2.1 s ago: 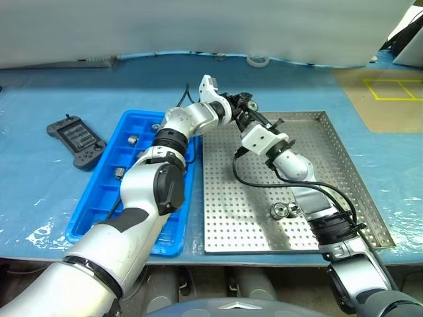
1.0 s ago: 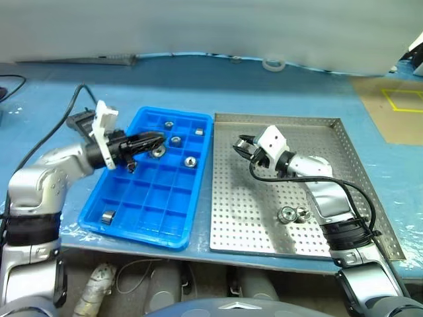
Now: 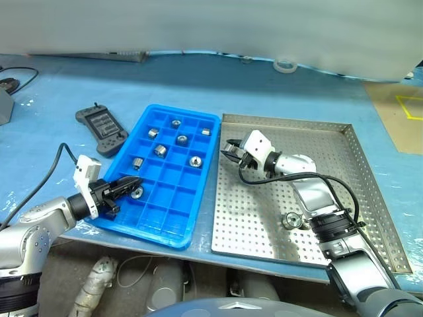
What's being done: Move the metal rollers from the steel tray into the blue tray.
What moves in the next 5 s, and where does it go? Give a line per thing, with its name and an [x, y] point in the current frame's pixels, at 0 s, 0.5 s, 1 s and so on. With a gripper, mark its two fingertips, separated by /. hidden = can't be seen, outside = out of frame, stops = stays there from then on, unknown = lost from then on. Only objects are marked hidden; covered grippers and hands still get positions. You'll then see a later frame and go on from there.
metal roller: [230, 149] [232, 147] [231, 136] [235, 134] [235, 135] [235, 134] hidden hidden hidden [239, 166] [240, 168]
metal roller: [291, 221] [291, 220] [288, 218] [284, 215] stops
metal roller: [305, 221] [305, 221] [303, 218] [299, 214] stops
left gripper: [143, 180]/[139, 186] [151, 157]/[145, 155] [211, 135]/[206, 133] [234, 131]/[229, 130] [233, 134]/[228, 132] [246, 137]/[241, 135] [246, 129]/[241, 131] [245, 127]/[241, 131] [245, 127]/[241, 131] [243, 126]/[238, 129] [239, 126]/[235, 127]
right gripper: [221, 152]/[227, 141] [223, 150]/[229, 139] [221, 139]/[229, 127] [226, 138]/[229, 125] [227, 139]/[230, 125] [227, 137]/[230, 123] [227, 136]/[229, 121] [227, 135]/[229, 120] [227, 135]/[229, 120] [220, 139]/[230, 116] [226, 149]/[238, 130]

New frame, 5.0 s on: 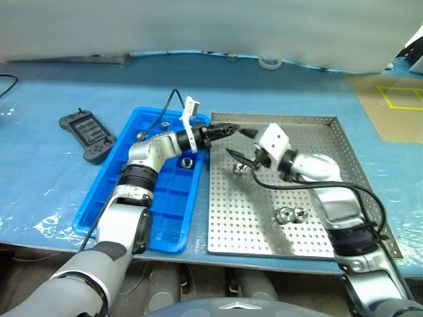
metal roller: hidden [136, 197] [137, 196] [138, 196] [147, 190] [151, 188] [139, 193] hidden hidden hidden hidden
metal roller: [240, 168] [242, 168] [230, 160] [210, 146] [185, 157] [179, 171] [167, 176] hidden hidden hidden hidden
metal roller: [285, 215] [286, 216] [286, 217] [287, 218] hidden hidden [289, 221] [272, 211] [272, 209] [275, 207] [276, 206]
metal roller: [300, 215] [301, 216] [301, 217] [301, 218] hidden hidden [303, 223] [287, 209] [288, 209] [290, 209] [291, 211]
left gripper: [239, 126]/[235, 127] [197, 137]/[191, 125] [165, 138]/[156, 124] [135, 149]/[125, 135] [114, 156]/[98, 145] [124, 147]/[107, 136] [194, 155]/[188, 142] [221, 192]/[216, 176] [211, 197]/[205, 182] [213, 195]/[206, 181] [216, 192]/[208, 178]
right gripper: [226, 149]/[238, 130] [230, 168]/[242, 152] [221, 166]/[230, 151] [204, 155]/[210, 138] [179, 164]/[184, 149] [175, 169]/[182, 147] [239, 180]/[250, 157] [282, 209]/[298, 190] [276, 216]/[290, 196] [272, 216]/[286, 197] [276, 218]/[290, 200]

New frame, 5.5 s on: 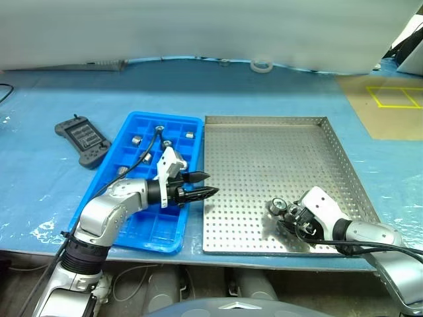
metal roller: [278, 206] [276, 209] [271, 192] [261, 170] [247, 136] [245, 139] [244, 139] [242, 134] stops
metal roller: [293, 212] [291, 219] [285, 203] [275, 180] [261, 145] [259, 148] [258, 148] [256, 142] stops
left gripper: [219, 190]/[210, 176] [221, 185]/[211, 172] [226, 177]/[216, 165] [232, 167]/[222, 156] [238, 156]/[231, 149] [251, 143]/[243, 141] [227, 108]/[221, 108] [250, 131]/[244, 132] [258, 126]/[251, 128] [251, 124]/[246, 129] [246, 124]/[242, 129]
right gripper: [279, 221]/[293, 203] [283, 224]/[296, 212] [277, 208]/[291, 196] [266, 184]/[280, 173] [252, 153]/[266, 138] [251, 155]/[265, 141] [250, 155]/[264, 141] [248, 150]/[262, 135] stops

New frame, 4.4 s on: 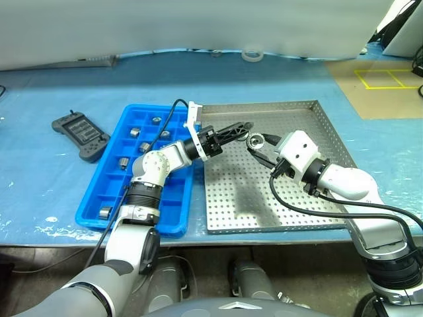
metal roller: hidden hidden hidden hidden [135, 189] hidden [137, 184] [136, 185] [133, 187] [141, 183] [146, 179]
metal roller: hidden hidden hidden hidden [162, 169] [163, 167] [163, 166] [162, 167] [160, 168] [167, 165] [172, 163]
metal roller: [241, 133] [241, 132] [239, 132] [196, 121] [165, 137] [157, 170] [148, 191] [149, 204] [150, 207] [157, 204] [162, 201]
metal roller: [255, 141] [255, 141] [254, 141] [263, 147] [266, 149] [260, 156] [256, 161] [256, 162] [238, 163] [205, 167] [193, 174]
left gripper: [252, 124]/[247, 129] [246, 124]/[243, 129] [245, 124]/[241, 129] [202, 113]/[198, 113] [179, 129]/[176, 123] [166, 162]/[163, 162] [155, 183]/[151, 184] [155, 195]/[151, 188] [161, 171]/[156, 165] [148, 176]/[141, 171] [147, 173]/[140, 169]
right gripper: [247, 149]/[261, 134] [247, 147]/[261, 133] [245, 147]/[259, 133] [254, 153]/[268, 142] [257, 155]/[270, 146] [252, 163]/[265, 153] [248, 167]/[261, 157] [249, 168]/[261, 158] [232, 171]/[243, 157] [200, 176]/[208, 160] [199, 174]/[208, 157]

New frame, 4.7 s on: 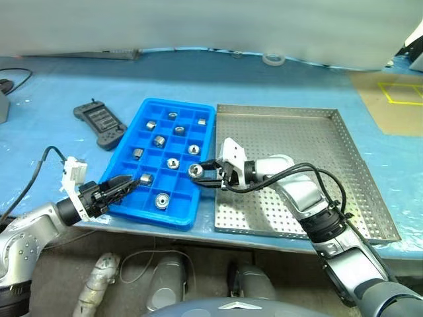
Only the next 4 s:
metal roller: [146, 179] [146, 179] [145, 180] [137, 183] hidden hidden hidden hidden hidden
metal roller: [172, 163] [172, 163] [172, 163] [162, 166] [158, 168] [161, 166] [163, 166] stops
metal roller: [162, 201] [162, 201] [161, 201] [153, 205] [149, 207] [152, 205] stops
metal roller: [196, 171] [192, 177] [188, 182] [179, 186] [175, 187] [178, 186] stops
left gripper: [139, 181]/[132, 177] [152, 168]/[146, 164] [165, 156]/[159, 152] [196, 135]/[189, 133] [208, 130]/[200, 128] [200, 132]/[193, 129] [202, 130]/[195, 128] stops
right gripper: [192, 180]/[199, 164] [204, 170]/[214, 153] [217, 159]/[229, 142] [249, 144]/[267, 133] [250, 135]/[270, 126] [242, 130]/[261, 120] stops

